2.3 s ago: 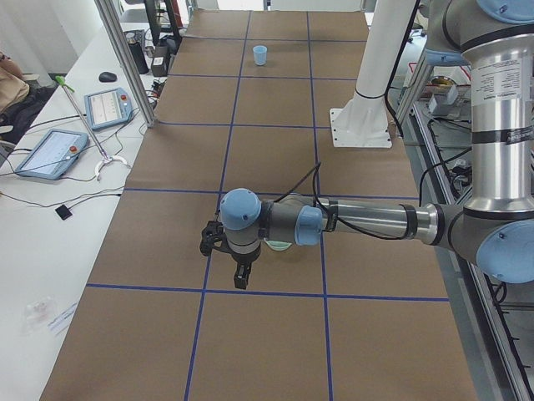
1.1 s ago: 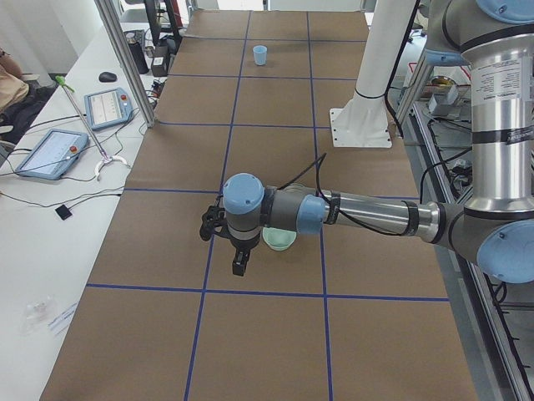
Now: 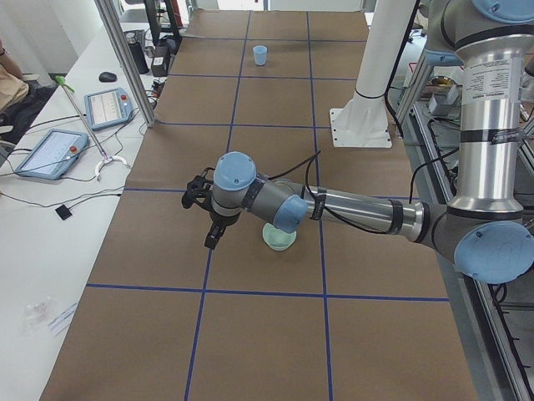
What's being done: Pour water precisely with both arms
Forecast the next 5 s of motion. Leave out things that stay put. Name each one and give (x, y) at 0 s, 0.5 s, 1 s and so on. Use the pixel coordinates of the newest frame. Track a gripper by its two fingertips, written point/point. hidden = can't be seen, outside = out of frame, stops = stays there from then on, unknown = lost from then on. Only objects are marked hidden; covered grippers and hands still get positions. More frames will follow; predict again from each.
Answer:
pale green bowl: (279, 236) (279, 236) (279, 236) (279, 236) (279, 236) (278, 224) (276, 212) (267, 178) (256, 139) (252, 119) (254, 120)
robot's left gripper: (213, 244)/(227, 219) (243, 255)/(250, 228) (261, 253)/(265, 229) (266, 256)/(272, 233) (273, 254)/(279, 234) (275, 246)/(276, 243) (273, 221)/(273, 221) (253, 172)/(253, 172) (247, 135)/(247, 135) (251, 126)/(251, 126) (251, 128)/(253, 121)

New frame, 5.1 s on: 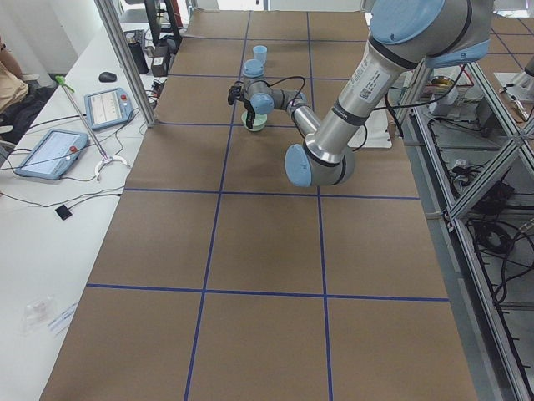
robot's left gripper: (249, 128)/(252, 119) (238, 131)/(244, 116) (219, 169)/(231, 153) (211, 232)/(226, 210) (213, 271)/(225, 244) (218, 276)/(229, 248) (231, 276)/(241, 248) (238, 278)/(247, 249) stops
robot's right gripper: (261, 11)/(258, 4) (259, 15)/(258, 8) (258, 22)/(259, 16) (259, 39)/(264, 31) (264, 54)/(270, 46) (266, 62)/(273, 54) (263, 64)/(270, 56) (261, 67)/(269, 58) (260, 64)/(268, 56) (257, 61)/(265, 53) (255, 58)/(261, 51)

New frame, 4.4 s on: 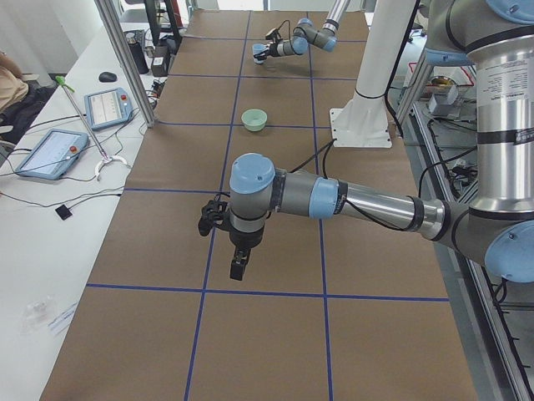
light blue cup: (259, 53) (255, 51) (250, 49) (244, 56) (246, 69) (252, 79) (259, 88) (262, 93) (265, 98) stops
robot's left gripper: (238, 278)/(248, 250) (239, 280)/(248, 251) (249, 288)/(255, 258) (262, 296)/(262, 263) (260, 293)/(261, 260) (258, 292)/(260, 259) (259, 290)/(260, 257) (261, 292)/(262, 258) (262, 295)/(262, 261) stops
robot's right gripper: (258, 61)/(266, 53) (256, 58)/(262, 52) (250, 57)/(255, 51) (244, 64)/(248, 58) (246, 77)/(246, 70) (256, 93)/(251, 86) (269, 103)/(259, 97) (272, 110)/(261, 104) (272, 111)/(263, 105) (275, 110)/(266, 103) (276, 108)/(267, 101)

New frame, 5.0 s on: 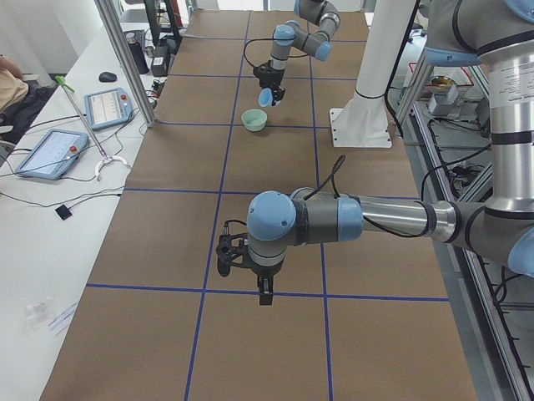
light blue cup: (268, 98) (266, 99) (264, 100) (262, 100) (262, 97) (263, 95) (263, 93) (263, 92) (260, 88) (256, 83) (252, 79)
robot's right gripper: (276, 109)/(267, 101) (276, 107)/(267, 99) (272, 110)/(264, 102) (270, 111)/(262, 102) (272, 107)/(264, 97) (270, 106)/(263, 96) (270, 102)/(263, 91) (270, 102)/(263, 90) (269, 102)/(262, 90) (260, 103)/(253, 91) (255, 93)/(250, 83)

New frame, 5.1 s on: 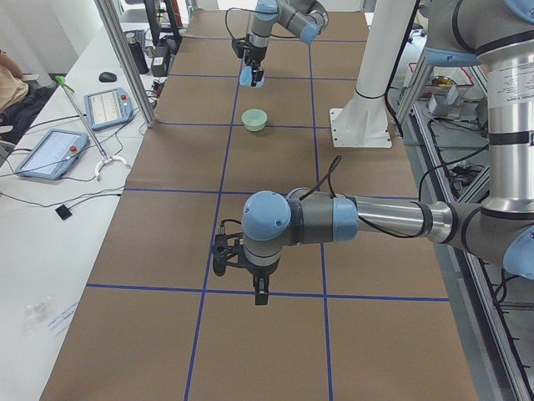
light blue cup: (251, 78) (251, 67) (250, 58) (250, 51) stops
robot's left gripper: (260, 297)/(260, 263) (260, 297)/(260, 263) (259, 296)/(260, 263) (259, 296)/(259, 262) (258, 295)/(259, 262) (258, 295)/(259, 262) (258, 295)/(259, 262) (246, 279)/(248, 246) (224, 231)/(226, 203) (212, 192)/(222, 168) (225, 164)/(234, 143)
robot's right gripper: (256, 90)/(251, 81) (254, 78)/(250, 71) (252, 67)/(250, 60) (251, 61)/(250, 55) (251, 59)/(251, 52) (251, 57)/(251, 49) (248, 53)/(247, 44) (238, 43)/(237, 34) (235, 30)/(233, 22) (238, 13)/(234, 6) (247, 12)/(244, 6)

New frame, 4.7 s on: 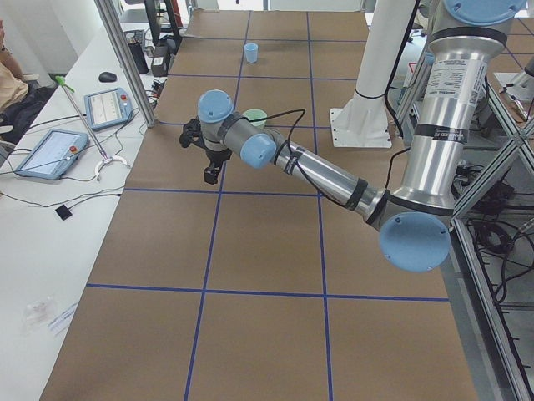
pale green bowl: (255, 120) (255, 120) (255, 120) (255, 120) (255, 120) (255, 120) (254, 126) (252, 136) (252, 156) (252, 190) (250, 201)
robot's left gripper: (215, 183)/(226, 161) (232, 159)/(237, 140) (249, 144)/(248, 128) (255, 133)/(254, 118) (256, 131)/(254, 119) (257, 128)/(256, 127) (255, 124)/(255, 124) (250, 131)/(250, 131) (248, 167)/(248, 167) (244, 203)/(244, 203) (240, 221)/(240, 220)
robot's right gripper: (241, 11)/(237, 4) (251, 13)/(248, 7) (255, 14)/(252, 6) stops

